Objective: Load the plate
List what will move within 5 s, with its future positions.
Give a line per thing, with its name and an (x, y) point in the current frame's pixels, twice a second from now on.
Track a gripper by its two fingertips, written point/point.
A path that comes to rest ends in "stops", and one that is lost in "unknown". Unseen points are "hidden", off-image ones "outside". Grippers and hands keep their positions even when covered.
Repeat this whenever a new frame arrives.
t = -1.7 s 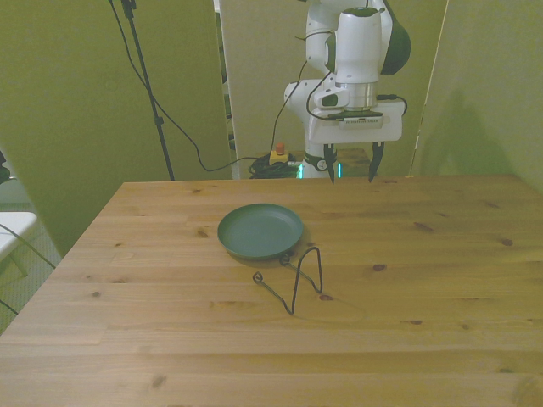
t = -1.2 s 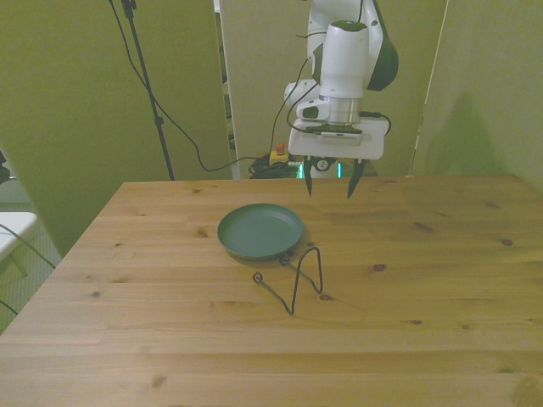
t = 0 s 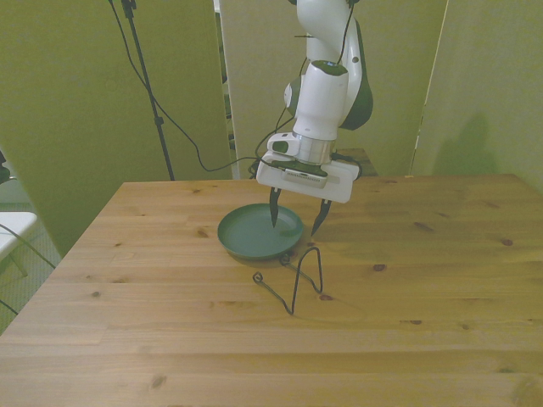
green plate: (260, 231) (260, 231) (259, 231) (257, 229) (260, 228) (270, 221) (283, 211) (288, 204) (288, 215) (283, 215) (287, 231)
robot gripper: (274, 227)/(311, 236) (278, 231)/(307, 239) (283, 235)/(300, 239) (290, 236)/(297, 238) (297, 233)/(301, 234) (308, 216)/(311, 217) (319, 196)/(322, 198) (326, 187)/(329, 188) (327, 184)/(330, 186) (321, 181)/(324, 181) (324, 194)/(327, 194)

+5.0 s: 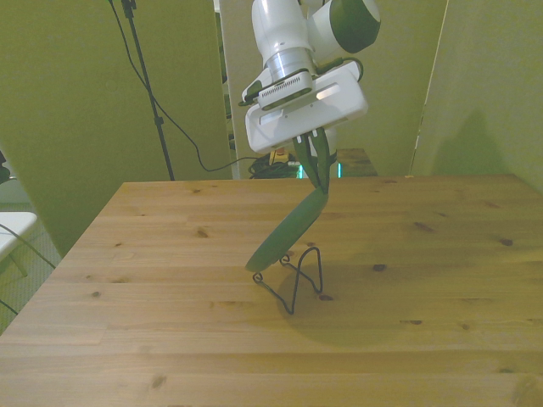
green plate: (287, 231) (283, 231) (278, 231) (274, 231) (272, 236) (271, 237) (273, 236) (267, 237) (270, 241) (283, 245) (284, 249)
robot gripper: (324, 194)/(327, 194) (318, 193)/(321, 193) (312, 192)/(315, 192) (305, 192)/(309, 191) (300, 196)/(304, 196) (298, 196)/(301, 195) (300, 190)/(303, 189) (295, 194)/(299, 193) (302, 200)/(305, 200) (312, 201)/(315, 200) (313, 208)/(317, 207)

